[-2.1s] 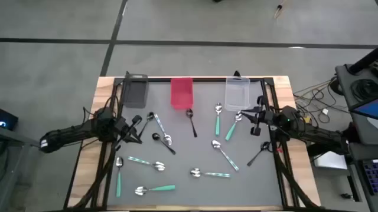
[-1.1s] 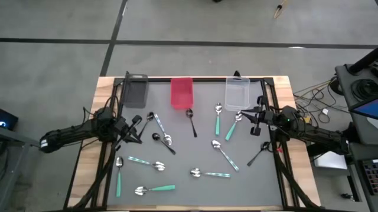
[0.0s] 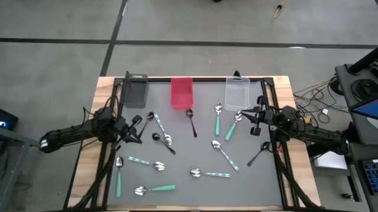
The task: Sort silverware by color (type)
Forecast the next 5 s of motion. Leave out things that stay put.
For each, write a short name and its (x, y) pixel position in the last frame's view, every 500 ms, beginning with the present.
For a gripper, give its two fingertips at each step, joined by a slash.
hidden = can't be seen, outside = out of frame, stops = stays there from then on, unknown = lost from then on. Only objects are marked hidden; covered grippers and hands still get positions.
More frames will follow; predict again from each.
robot's left gripper: (142, 143)/(142, 143) (142, 143)/(142, 143) (142, 143)/(142, 143) (142, 143)/(142, 143) (142, 143)/(142, 143) (142, 143)/(142, 143) (142, 143)/(142, 143) (142, 143)/(142, 143) (141, 141)/(141, 141) (128, 133)/(128, 133) (121, 130)/(121, 130)
robot's right gripper: (238, 114)/(238, 113) (238, 114)/(238, 113) (238, 114)/(238, 113) (238, 114)/(238, 113) (238, 114)/(238, 113) (238, 114)/(238, 113) (238, 114)/(238, 113) (238, 114)/(238, 113) (238, 114)/(238, 113) (237, 110)/(237, 109) (232, 107)/(232, 106)

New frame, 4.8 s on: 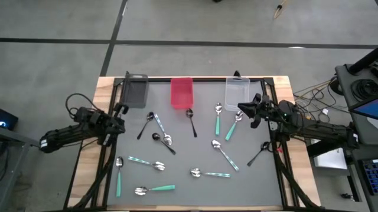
robot's left gripper: (124, 131)/(124, 131) (131, 107)/(131, 107) (136, 102)/(136, 102) (143, 100)/(143, 100) (150, 105)/(150, 105) stops
robot's right gripper: (234, 107)/(234, 106) (232, 107)/(232, 106) (233, 111)/(234, 110) (224, 109)/(224, 109) (225, 126)/(225, 126) (228, 142)/(229, 141) (210, 139)/(210, 138) (198, 133)/(198, 132) (197, 125)/(198, 125) (196, 124)/(200, 122) (191, 124)/(197, 121)

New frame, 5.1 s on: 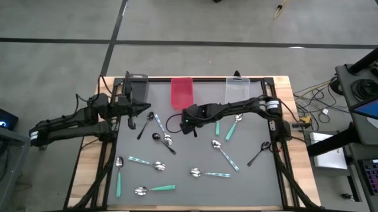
small black spoon: (191, 122) (191, 122) (192, 122) (192, 124) (187, 123) (186, 116) (200, 101) (220, 88) (229, 82) (234, 85) (237, 87)
robot's right gripper: (190, 125)/(196, 122) (190, 125)/(195, 122) (192, 123)/(192, 123) (191, 124)/(191, 124) (186, 124)/(186, 124) (183, 118)/(183, 118) (199, 102)/(199, 102) (220, 88)/(220, 88) (231, 82)/(231, 82) (237, 88)/(237, 88) (237, 90)/(237, 90)

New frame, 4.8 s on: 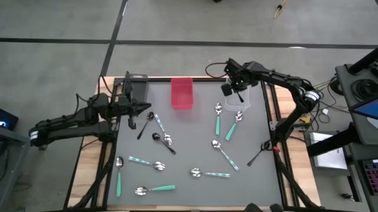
small black spoon: (237, 87) (237, 88) (236, 91) (236, 94) (235, 94) stops
robot's left gripper: (152, 105)/(152, 105) (152, 105)/(152, 105) (152, 105)/(152, 105) (152, 105)/(152, 105) (152, 105)/(152, 105) (152, 105)/(152, 105) (152, 105)/(152, 105) (152, 105)/(152, 105) (156, 112)/(156, 112) (159, 127)/(159, 127) (161, 140)/(161, 140)
robot's right gripper: (235, 90)/(235, 90) (235, 90)/(235, 90) (235, 93)/(235, 93) (235, 95)/(235, 95) (234, 96)/(234, 96) (234, 96)/(234, 96) (233, 96)/(235, 95) (232, 92)/(234, 90) (228, 90)/(230, 89) (222, 96)/(223, 95) (214, 113)/(215, 111)

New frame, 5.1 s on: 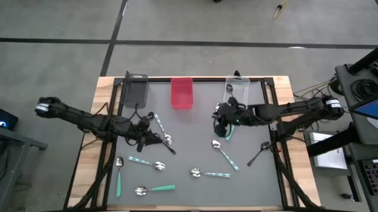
robot's left gripper: (162, 143)/(162, 143) (165, 152)/(165, 152) (161, 167)/(161, 167) (155, 184)/(155, 184) (144, 176)/(144, 176) (148, 170)/(148, 170) (148, 170)/(148, 170) (150, 165)/(150, 169) stops
robot's right gripper: (211, 117)/(212, 115) (206, 130)/(207, 128) (206, 131)/(207, 129) (206, 127)/(206, 125) (206, 135)/(206, 133) (201, 127)/(201, 125) (204, 127)/(204, 124) stops

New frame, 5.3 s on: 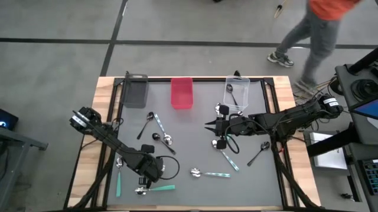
spoon with patterned teal handle: (147, 164) (153, 159) (164, 147) (174, 155) (182, 160) (189, 163) (198, 161) (204, 162) (204, 163) (209, 155) (205, 130)
robot's left gripper: (151, 165)/(151, 166) (154, 164)/(154, 164) (172, 150)/(172, 150) (182, 159)/(182, 159) (189, 169)/(189, 169) (193, 164)/(193, 164) (201, 162)/(201, 162) (203, 161)/(203, 161) (203, 159)/(202, 161) (197, 143)/(197, 147) (181, 120)/(182, 123)
robot's right gripper: (205, 127)/(205, 125) (205, 127)/(205, 125) (202, 133)/(202, 130) (195, 145)/(194, 142) (201, 157)/(196, 149) (204, 163)/(198, 154) (205, 165)/(199, 157) (202, 161)/(202, 160) (202, 160)/(202, 160) (206, 152)/(206, 152) (201, 128)/(201, 128)

